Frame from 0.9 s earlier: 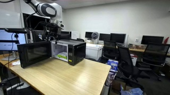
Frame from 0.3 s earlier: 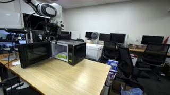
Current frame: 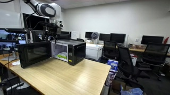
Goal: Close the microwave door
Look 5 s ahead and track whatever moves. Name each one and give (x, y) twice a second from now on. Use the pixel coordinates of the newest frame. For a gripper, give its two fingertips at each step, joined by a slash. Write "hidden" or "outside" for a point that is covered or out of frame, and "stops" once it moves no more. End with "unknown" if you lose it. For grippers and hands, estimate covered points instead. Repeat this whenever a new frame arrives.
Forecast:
black microwave door: (35, 54) (35, 54) (35, 54) (35, 54) (35, 54) (36, 54) (36, 54) (40, 54) (48, 55) (55, 54) (58, 52)
robot gripper: (46, 42)/(56, 43) (41, 40)/(50, 41) (33, 38)/(42, 39) (27, 37)/(35, 38) (24, 38)/(32, 39) (23, 40)/(31, 42) (25, 45)/(32, 46) (29, 48)/(36, 48) (40, 49)/(46, 49) (50, 49)/(55, 50) (56, 48)/(62, 49)

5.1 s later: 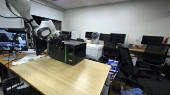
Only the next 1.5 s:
robot gripper: (57, 48)/(62, 49) (54, 46)/(59, 47) (51, 44)/(56, 45) (48, 42)/(53, 43)

